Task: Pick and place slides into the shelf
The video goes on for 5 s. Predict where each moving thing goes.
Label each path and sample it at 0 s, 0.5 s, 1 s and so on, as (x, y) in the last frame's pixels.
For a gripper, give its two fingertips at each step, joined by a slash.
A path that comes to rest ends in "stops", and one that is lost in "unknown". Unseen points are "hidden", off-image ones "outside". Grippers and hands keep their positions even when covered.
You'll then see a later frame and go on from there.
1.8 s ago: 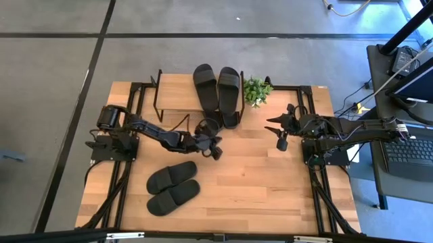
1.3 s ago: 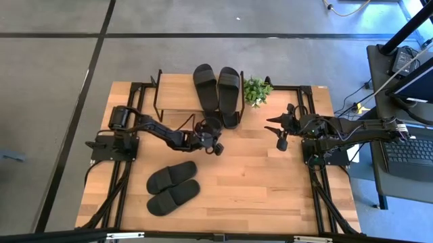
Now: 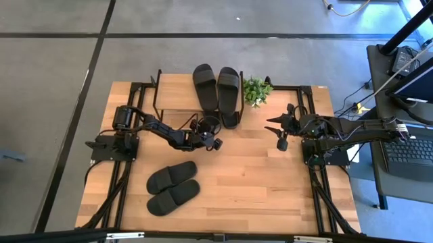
robot's left gripper: (216, 128)/(216, 128) (220, 136)/(220, 136) (224, 149)/(224, 149) (209, 151)/(209, 157) (182, 174)/(180, 182) (158, 189)/(162, 192) (149, 184)/(154, 185) (161, 177)/(164, 175) (154, 183)/(159, 183) (155, 177)/(161, 177) (165, 174)/(170, 174)
robot's right gripper: (265, 127)/(266, 121) (265, 127)/(266, 121) (264, 125)/(266, 120) (261, 122)/(262, 116) (247, 124)/(249, 119) (244, 126)/(245, 121) stops

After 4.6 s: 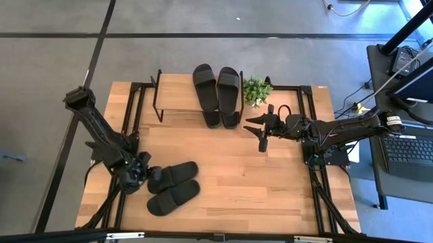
black slide sandal: (173, 177) (180, 174) (185, 173) stops
robot's left gripper: (157, 177)/(163, 177) (166, 172)/(172, 172) (175, 168)/(180, 168) stops
robot's right gripper: (244, 126)/(245, 120) (244, 126)/(245, 121) (244, 126)/(245, 121) (239, 137)/(239, 130) (225, 142)/(225, 136) (210, 153)/(209, 147) (197, 165)/(195, 160) (201, 178)/(198, 173) (213, 189)/(210, 185) (212, 186)/(209, 182) (209, 182)/(207, 179)

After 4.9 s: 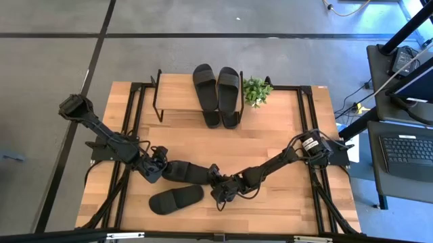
black slide sandal: (187, 173) (186, 173) (186, 173) (186, 173) (186, 171) (189, 166) (188, 144) (189, 129) (194, 126) (195, 121) (195, 117)
robot's left gripper: (176, 169)/(181, 170) (176, 169)/(181, 170) (174, 173)/(179, 174) (174, 173)/(179, 174) (173, 173)/(180, 175) (163, 172)/(169, 174) (164, 167)/(168, 170) (165, 169)/(164, 174) stops
robot's right gripper: (209, 182)/(207, 179) (207, 182)/(207, 181) (208, 182)/(207, 181) (208, 182)/(207, 181) (207, 181)/(207, 181) (208, 181)/(207, 180) (197, 165)/(197, 164) (198, 150)/(198, 149) (196, 143)/(196, 142) (194, 134)/(194, 134) (193, 132)/(194, 131)

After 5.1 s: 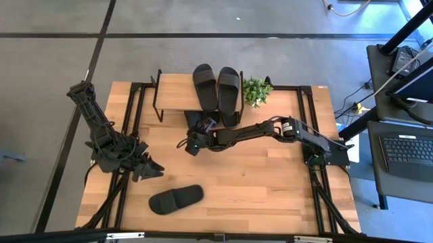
black slide sandal: (195, 116) (194, 115) (193, 114) (193, 113) (193, 113) (193, 113) (193, 112) (193, 112) (193, 109) (192, 106) (192, 105)
robot's left gripper: (164, 169)/(164, 174) (164, 169)/(163, 174) (169, 163)/(169, 169) (179, 153)/(183, 158) (199, 144)/(203, 149) (200, 142)/(206, 146) (203, 138)/(209, 141) (201, 133)/(208, 136) (198, 130)/(205, 133) (197, 127)/(204, 129) (201, 136)/(207, 138)
robot's right gripper: (192, 132)/(194, 130) (190, 133)/(193, 128) (191, 149)/(192, 142) (217, 150)/(218, 143) (246, 145)/(247, 138) (258, 141)/(259, 135) stops

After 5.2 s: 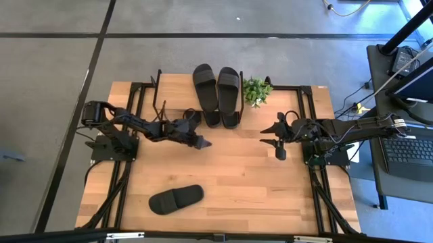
black slide sandal: (176, 199) (176, 199) (176, 199) (176, 199) (176, 199) (177, 197) (180, 193) stops
robot's left gripper: (207, 143)/(212, 144) (208, 153)/(210, 159) (176, 185)/(181, 194) (163, 224)/(169, 233) (163, 226)/(172, 233) (153, 207)/(164, 212) (149, 186)/(160, 191) (156, 170)/(166, 177) (167, 168)/(175, 178) (176, 177)/(180, 189) (180, 180)/(184, 192)
robot's right gripper: (260, 140)/(260, 133) (256, 134)/(256, 127) (239, 138)/(239, 131) (230, 140)/(230, 133) (228, 137)/(229, 130) stops

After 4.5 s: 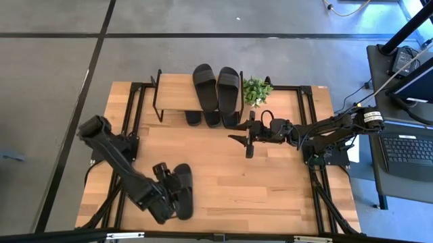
black slide sandal: (182, 191) (182, 191) (182, 191) (182, 191) (182, 191) (180, 186) (176, 169) (173, 153) (172, 144) (176, 136) (176, 130)
robot's left gripper: (176, 177)/(180, 189) (180, 180)/(184, 192) (183, 175)/(187, 186) (184, 172)/(189, 183) (184, 175)/(186, 180) (174, 174)/(174, 174) (171, 149)/(171, 149) (171, 133)/(171, 133) (173, 131)/(173, 131) (177, 123)/(177, 123) (177, 118)/(177, 118)
robot's right gripper: (228, 135)/(229, 129) (228, 135)/(229, 128) (228, 136)/(229, 130) (228, 136)/(229, 130) (228, 137)/(229, 130) (228, 136)/(229, 130) (228, 136)/(229, 129) (233, 137)/(233, 130) (239, 143)/(238, 136) stops

